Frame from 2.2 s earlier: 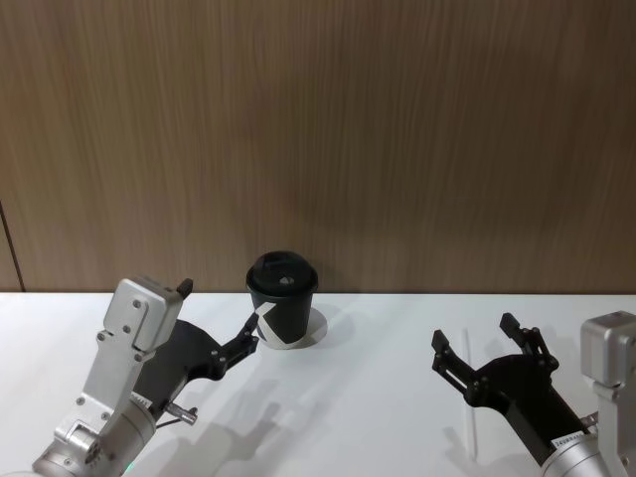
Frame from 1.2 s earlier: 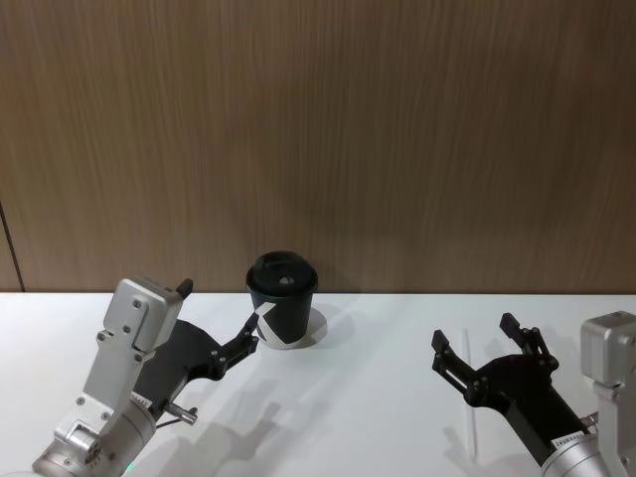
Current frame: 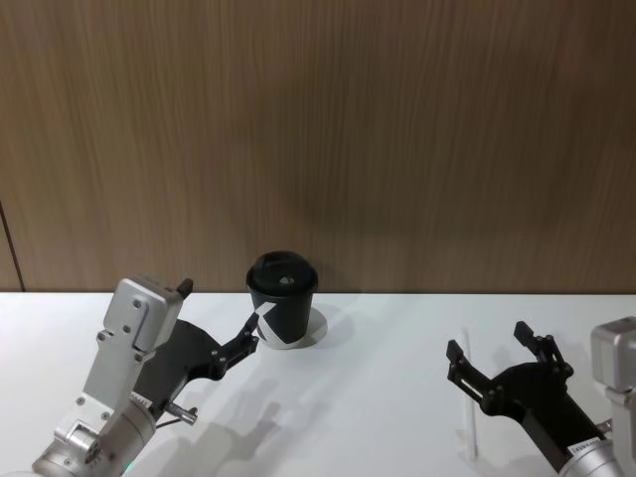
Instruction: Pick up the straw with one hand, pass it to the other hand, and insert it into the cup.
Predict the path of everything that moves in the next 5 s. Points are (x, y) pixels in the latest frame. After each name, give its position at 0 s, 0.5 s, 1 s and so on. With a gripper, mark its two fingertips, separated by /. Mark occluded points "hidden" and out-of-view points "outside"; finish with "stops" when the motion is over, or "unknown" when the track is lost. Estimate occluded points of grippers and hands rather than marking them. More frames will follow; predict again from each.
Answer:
robot's right gripper: (454, 344)/(519, 325) (476, 371)/(539, 346) (472, 395)/(531, 366) (467, 411)/(524, 386) (456, 421)/(511, 396) (448, 423)/(502, 396) (444, 423)/(499, 400) (442, 424)/(497, 403) (439, 426)/(494, 404) (439, 431)/(493, 410) (444, 430)/(486, 414)

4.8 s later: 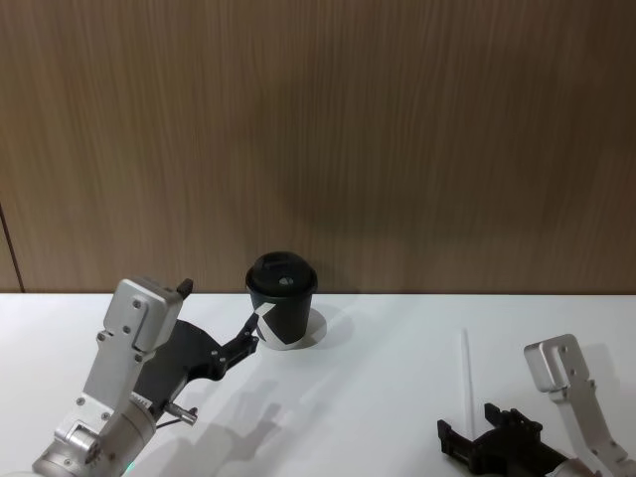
white straw: (469, 394) (469, 394) (469, 394) (469, 394) (469, 394) (467, 393) (458, 388) (449, 384) (441, 371) (440, 323) (439, 276)
robot's right gripper: (443, 430)/(487, 413) (446, 430)/(484, 415) (448, 430)/(481, 417) (451, 430)/(479, 419) (454, 429)/(476, 420) (457, 428)/(475, 421) (464, 424)/(471, 421) (467, 422)/(470, 420) (474, 402)/(476, 401) (488, 361)/(490, 360) (499, 313)/(501, 311)

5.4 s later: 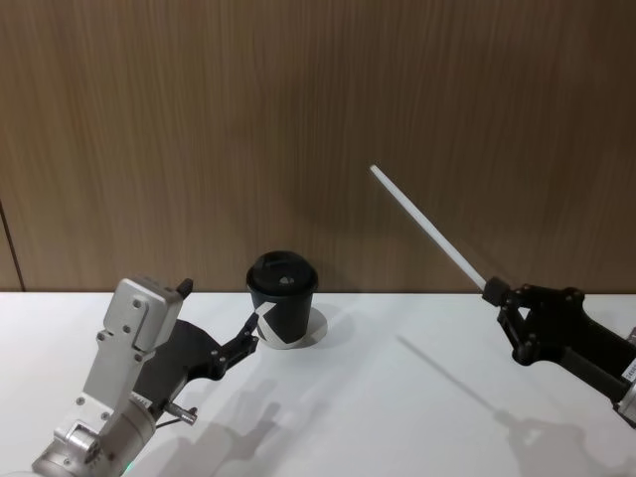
white straw: (438, 237) (411, 226) (380, 230) (351, 235) (339, 236) stops
robot's left gripper: (190, 282)/(253, 316) (190, 282)/(253, 316) (190, 282)/(253, 316) (190, 282)/(253, 316) (190, 280)/(253, 315) (198, 250)/(262, 294) (202, 214)/(268, 268) (199, 206)/(263, 259) (214, 216)/(271, 254) (253, 223)/(299, 243) (278, 224)/(313, 237)
robot's right gripper: (489, 284)/(491, 283) (466, 279)/(467, 277) (444, 285)/(445, 283) (421, 291)/(422, 289) (413, 292)/(414, 290) stops

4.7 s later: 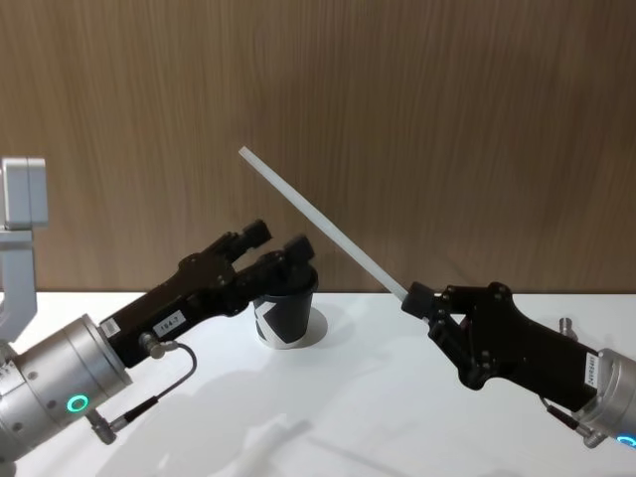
white straw: (336, 236) (336, 236) (336, 236) (336, 236) (336, 236) (338, 237) (336, 240) (334, 240) (332, 241) (334, 242) (323, 238)
robot's left gripper: (267, 224)/(308, 241) (285, 222)/(317, 232) (307, 216)/(336, 225) (314, 211)/(345, 219) (315, 210)/(343, 215) (321, 212)/(333, 214) (321, 215)/(326, 215) (321, 216)/(323, 216) (320, 216)/(322, 216) (320, 216)/(322, 216) (315, 213)/(317, 214)
robot's right gripper: (410, 293)/(411, 290) (410, 293)/(411, 291) (410, 293)/(411, 291) (410, 293)/(411, 291) (410, 293)/(411, 291) (410, 293)/(411, 291) (410, 293)/(411, 291) (410, 293)/(411, 290) (400, 301)/(410, 277) (392, 317)/(415, 263) (391, 324)/(419, 259)

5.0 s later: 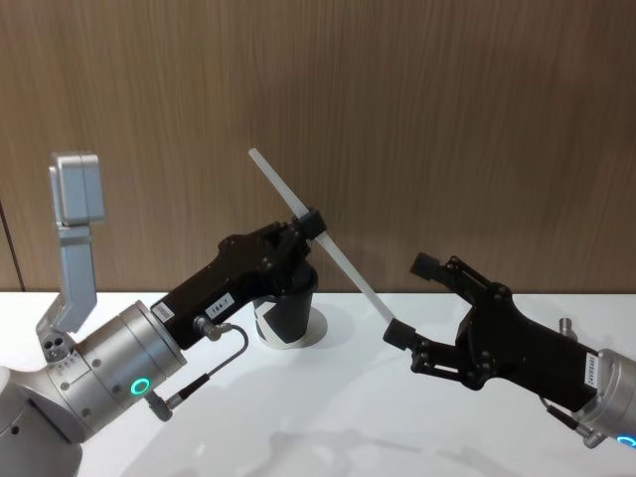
white straw: (323, 238) (297, 230) (264, 220) (228, 212) (228, 212) (258, 209) (275, 199) (283, 195) (290, 198) (294, 203) (294, 209)
robot's left gripper: (315, 213)/(317, 214) (298, 208)/(301, 210) (258, 197)/(261, 198) (219, 188)/(222, 189) (225, 196)/(228, 197) (260, 188)/(263, 189) (275, 176)/(278, 178) (285, 173)/(288, 174) (291, 177)/(294, 179) (297, 183)/(300, 185) (294, 187)/(297, 188)

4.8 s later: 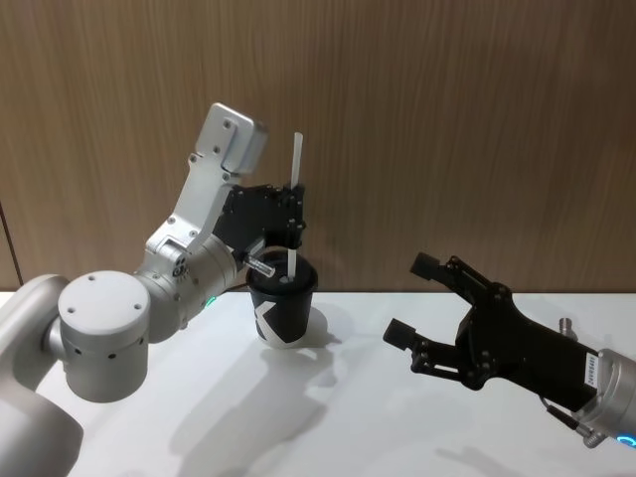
white straw: (294, 207) (293, 212) (301, 215) (299, 215) (296, 229) (295, 285) stops
robot's left gripper: (296, 185)/(299, 187) (296, 191)/(299, 193) (304, 193)/(306, 194) (301, 193)/(304, 194) (297, 195)/(304, 199) (285, 188)/(318, 207) (275, 184)/(331, 216) (279, 178)/(336, 214) (267, 175)/(325, 213) (264, 178)/(324, 217) (271, 180)/(331, 220)
robot's right gripper: (391, 324)/(419, 259) (391, 324)/(419, 259) (391, 324)/(419, 259) (391, 324)/(419, 259) (391, 324)/(419, 259) (391, 324)/(419, 259) (392, 315)/(420, 251) (390, 249)/(426, 194) (372, 204)/(414, 150) (335, 198)/(378, 138) (313, 202)/(356, 139)

